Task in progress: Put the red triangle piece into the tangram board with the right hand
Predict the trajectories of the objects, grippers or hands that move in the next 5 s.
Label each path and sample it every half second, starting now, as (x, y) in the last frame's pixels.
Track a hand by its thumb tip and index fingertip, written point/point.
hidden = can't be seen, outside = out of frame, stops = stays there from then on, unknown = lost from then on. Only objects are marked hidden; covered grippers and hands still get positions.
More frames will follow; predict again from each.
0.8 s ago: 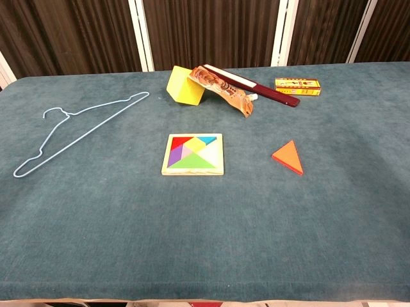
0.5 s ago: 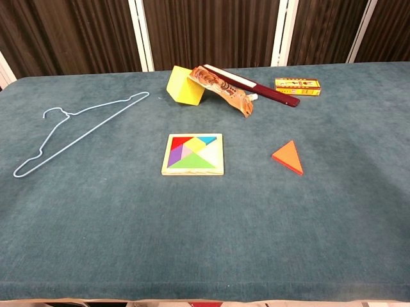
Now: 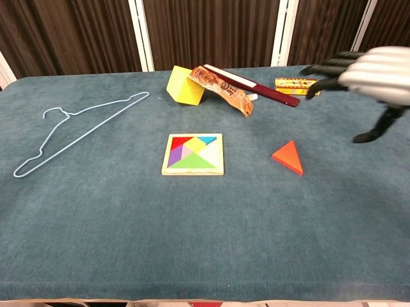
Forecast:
red triangle piece: (289, 157) (289, 157) (289, 157) (290, 157) (292, 160) (283, 151) (252, 134) (211, 141) (209, 141) (209, 144) (208, 148)
right robot hand: (354, 140)/(309, 97) (332, 153)/(291, 123) (314, 164)/(277, 143) (308, 166)/(277, 150) (305, 166)/(281, 153) (294, 157)/(273, 144) (262, 141)/(242, 125) (220, 149)/(204, 132) (218, 146)/(200, 131) (218, 149)/(199, 134) (218, 152)/(198, 138)

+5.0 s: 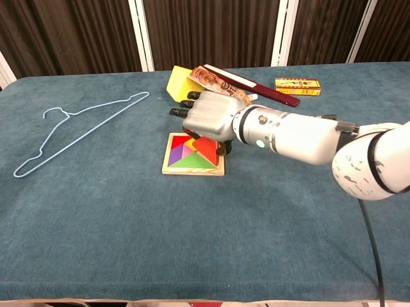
right robot hand: (218, 152)/(198, 138) (220, 151)/(200, 138) (221, 150)/(202, 137) (221, 149)/(201, 137) (224, 144)/(201, 131) (228, 136)/(204, 122) (229, 141)/(212, 132) (226, 142)/(212, 134) (225, 141)/(211, 134) stops

